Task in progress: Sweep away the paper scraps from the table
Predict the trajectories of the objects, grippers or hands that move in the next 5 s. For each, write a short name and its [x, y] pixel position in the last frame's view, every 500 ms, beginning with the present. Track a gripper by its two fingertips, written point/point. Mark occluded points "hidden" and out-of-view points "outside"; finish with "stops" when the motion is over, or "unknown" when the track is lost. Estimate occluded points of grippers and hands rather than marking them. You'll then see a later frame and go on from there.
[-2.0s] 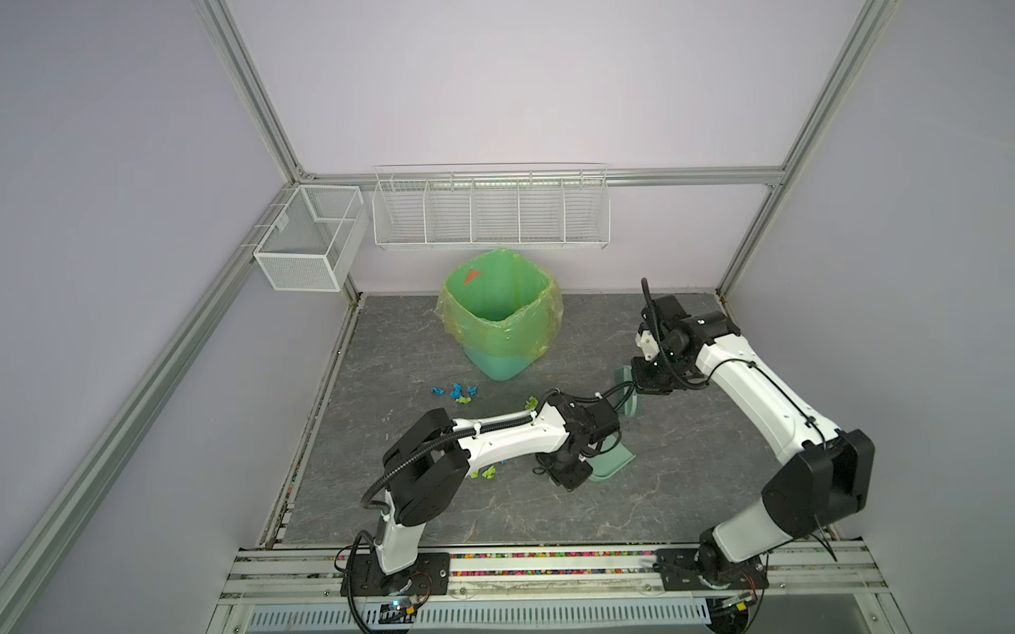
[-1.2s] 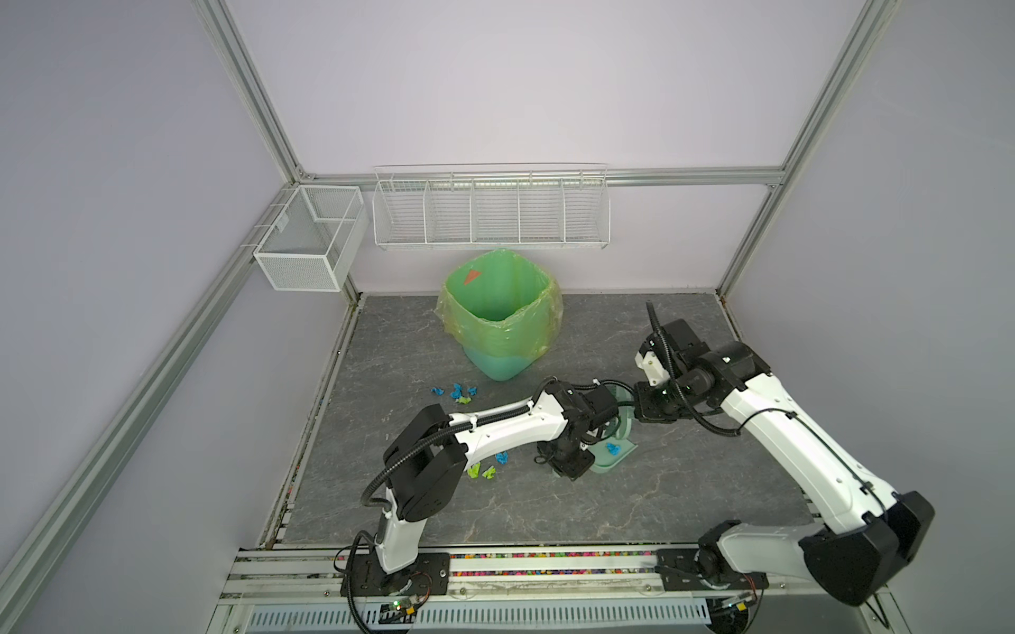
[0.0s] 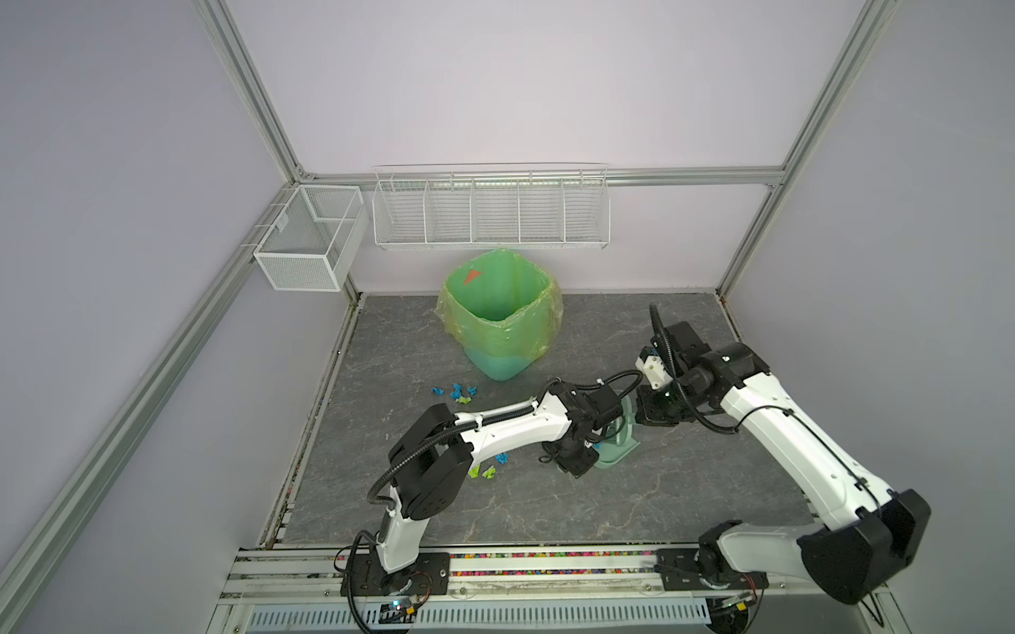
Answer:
mint green dustpan: [611, 445] [607, 439] [612, 427] [618, 414] [626, 393] [627, 371] [628, 355] [623, 334] [604, 318] [570, 283] [534, 272]
mint green hand brush: [626, 418] [647, 398] [673, 391] [686, 391] [685, 396] [685, 395] [684, 396] [680, 396] stops
blue paper scraps: [598, 447] hidden hidden hidden hidden hidden hidden hidden hidden [557, 300] [521, 290]
robot's left gripper: [571, 469]/[571, 469] [568, 463]/[569, 463] [571, 452]/[572, 453] [576, 444]/[576, 445] [588, 425]/[588, 425] [588, 409]/[588, 410] [591, 396]/[592, 397] [588, 379]/[589, 380] [575, 366]/[576, 366] [551, 335]/[552, 335] [529, 326]/[530, 325]
robot's right gripper: [637, 418]/[640, 418] [662, 403]/[665, 403] [689, 392]/[692, 392] [700, 401]/[703, 402] [697, 404]/[700, 404] [698, 406]/[701, 407] [695, 407]/[698, 408] [694, 408]/[697, 409] stops

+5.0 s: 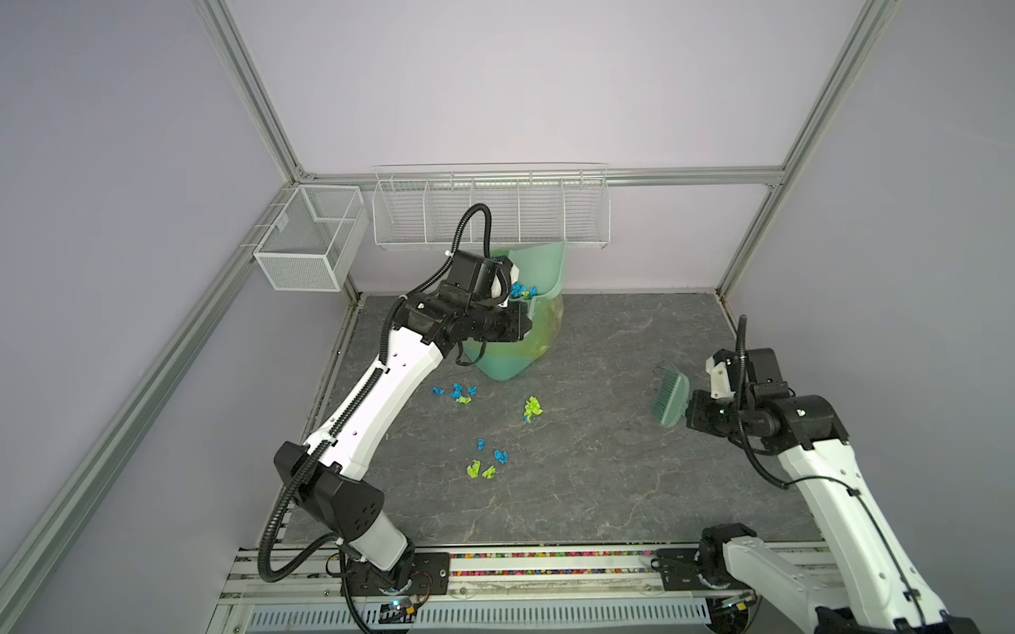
mint green dustpan: [534, 273] [521, 271] [508, 272] [502, 262] [493, 259] [492, 260] [490, 271] [492, 281] [506, 295] [510, 315] [505, 321]
mint green hand brush: [672, 398] [670, 399] [665, 398] [659, 398] [655, 398] [655, 396] [652, 395] [646, 393] [622, 388] [584, 389] [557, 393]
blue paper scraps: [522, 290] [511, 287] [501, 288] [498, 282] hidden hidden hidden hidden hidden hidden hidden
robot's left gripper: [530, 326]/[530, 326] [523, 320]/[523, 320] [514, 311]/[515, 310] [504, 296]/[504, 296] [498, 289]/[498, 289] [498, 295]/[498, 294] [496, 310]/[496, 310] [495, 322]/[495, 322] [501, 349]/[501, 348] [500, 369]/[501, 369] [492, 378]/[492, 378]
robot's right gripper: [688, 411]/[691, 412] [685, 412]/[687, 413] [679, 410]/[682, 410] [676, 408]/[678, 408] [670, 408]/[672, 409] [669, 407]/[671, 408] [668, 405]/[671, 406] [661, 403]/[664, 403] [641, 399]/[643, 400] [601, 397]/[603, 398] [569, 395]/[571, 396]

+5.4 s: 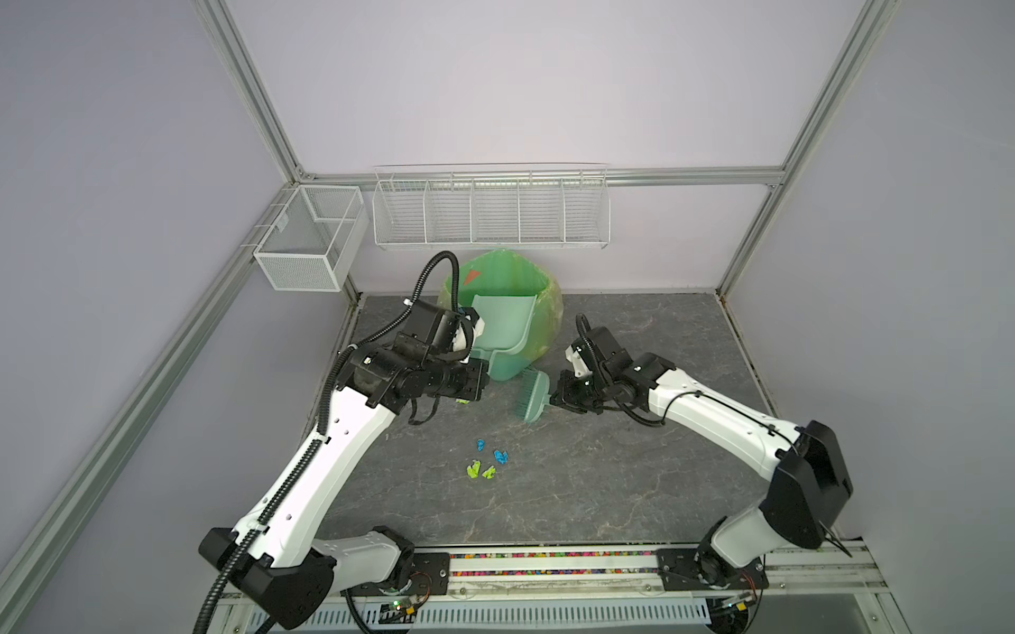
mint green dustpan: [501, 327] [525, 343] [547, 366] [562, 387] [568, 402] [579, 424] [589, 444] [594, 465] stops
mint green hand brush: [534, 396] [556, 402] [586, 408] [622, 402] [645, 388] [661, 390] [661, 385] [652, 373] [639, 380] [629, 392] [622, 407]
robot's left gripper: [486, 380]/[487, 381] [500, 395]/[500, 395] [525, 414]/[526, 414] [533, 433]/[534, 433] [536, 447]/[537, 447] [546, 460]/[546, 461] [549, 477]/[549, 478] [556, 497]/[557, 497] stops
robot's right gripper: [551, 399]/[554, 399] [562, 398]/[564, 399] [614, 409]/[616, 410] [634, 399]/[637, 400] [662, 393]/[665, 393] [673, 391]/[676, 391] [673, 385]/[676, 385] [662, 372]/[665, 371] [645, 374]/[647, 373] [634, 384]/[637, 383] [631, 399]/[634, 398]

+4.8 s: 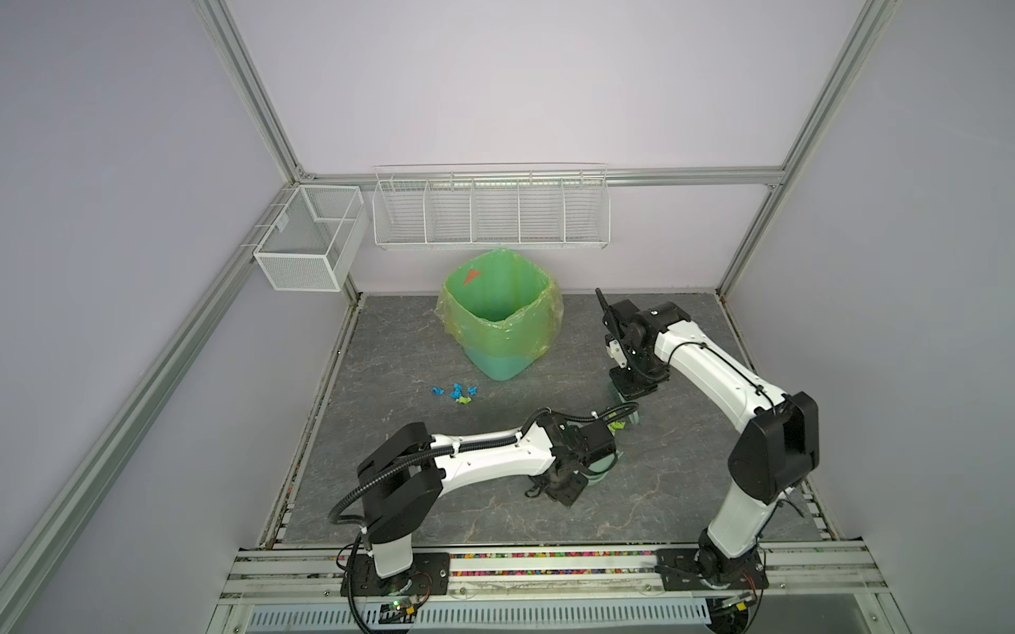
mint green dustpan: [595, 463] [596, 460] [591, 456] [590, 454] [593, 453] [595, 439] [595, 430] [596, 420] [596, 402] [594, 384] [592, 353]
mint green hand brush: [625, 401] [618, 411] [595, 410] [590, 406] [599, 401] [623, 393] [635, 387] [645, 384] [649, 385] stops
clump of green paper scraps: [617, 423] hidden hidden hidden hidden hidden hidden hidden hidden [568, 372] [567, 352]
robot's left gripper: [557, 492]/[558, 492] [559, 490]/[559, 490] [553, 483]/[553, 483] [551, 484]/[551, 484] [554, 481]/[555, 482] [557, 470]/[558, 471] [561, 462]/[561, 463] [559, 457]/[560, 457] [562, 446]/[563, 446] [560, 433]/[560, 434] [563, 404]/[563, 405]
robot's right gripper: [632, 395]/[634, 393] [628, 405]/[630, 404] [607, 413]/[610, 412] [599, 416]/[601, 416] [618, 412]/[621, 412] [640, 409]/[643, 409] [648, 404]/[651, 404] [658, 400]/[661, 400] [664, 403]/[667, 403] stops

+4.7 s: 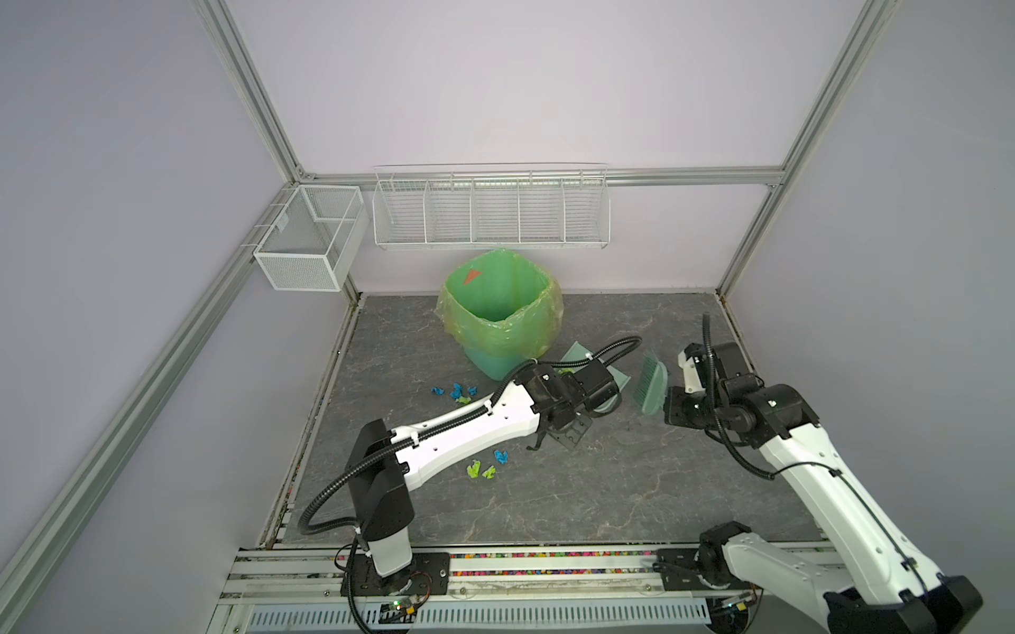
mint green dustpan: [593, 377] [591, 340] [585, 315] [562, 292] [544, 283] [525, 275] [511, 268] [506, 265] [504, 257] stops
clump of green paper scraps: [568, 372] [566, 346] hidden hidden hidden hidden [504, 286] [499, 284] hidden hidden hidden
robot's left gripper: [561, 424]/[562, 424] [561, 392]/[562, 392] [559, 363]/[559, 364] [542, 340]/[543, 340] [525, 327]/[525, 327] [515, 318]/[515, 317] [515, 313]/[515, 313] [511, 305]/[511, 304] [509, 293]/[509, 292] [505, 285]/[505, 284] [506, 294]/[506, 293]

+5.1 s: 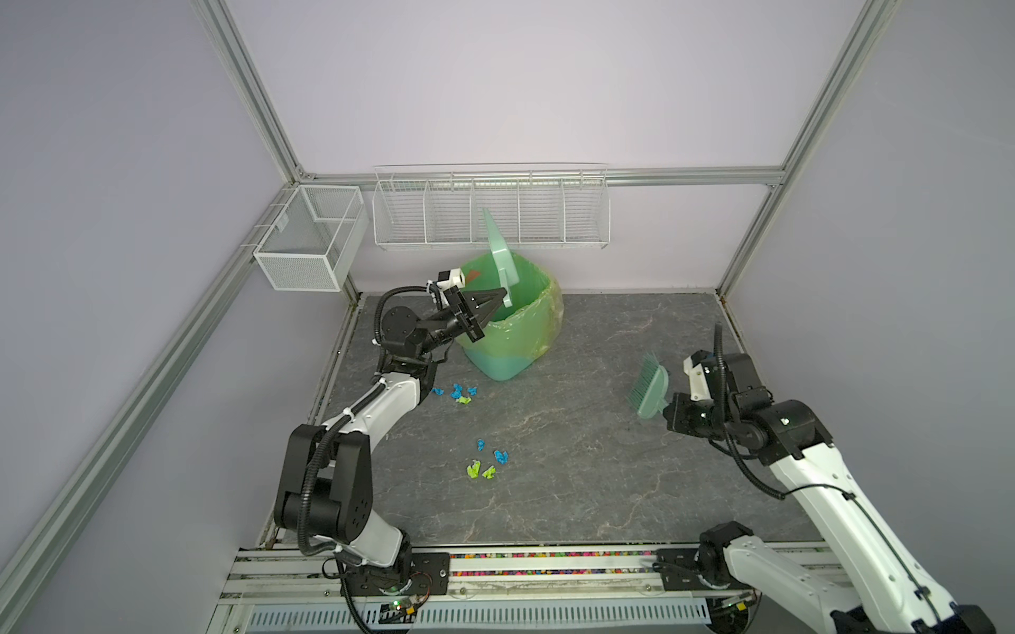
mint green dustpan: [501, 257] [505, 269] [509, 291] [506, 312] [508, 343] [500, 378] [490, 390] [483, 388] [480, 389] [501, 401] [522, 413]
mint green hand brush: [650, 388] [649, 390] [639, 390] [619, 390] [581, 400] [547, 419] [516, 445] [485, 457] [480, 465] [527, 450] [573, 434]
green paper scrap: [473, 469] [473, 469] [473, 469] [473, 469] [473, 469] [473, 469] [473, 469] hidden hidden hidden [573, 468]
small green paper scrap: [489, 472] [489, 472] [489, 472] [489, 472] [489, 472] [489, 472] [489, 472] hidden hidden hidden [577, 460]
robot's left gripper: [506, 295]/[506, 294] [508, 309]/[509, 308] [510, 341]/[510, 341] [497, 365]/[498, 365] [494, 397]/[495, 397] [481, 427]/[482, 427] [471, 437]/[472, 437] [466, 435]/[467, 435] [464, 433]/[464, 433] [469, 437]/[470, 437] [497, 456]/[497, 456]
robot's right gripper: [665, 410]/[668, 411] [664, 411]/[667, 411] [658, 408]/[661, 408] [637, 411]/[639, 412] [603, 419]/[605, 419] [571, 439]/[573, 439] [539, 459]/[541, 459] [507, 466]/[509, 466] [503, 468]/[505, 468] [546, 445]/[548, 445] [598, 435]/[600, 436]

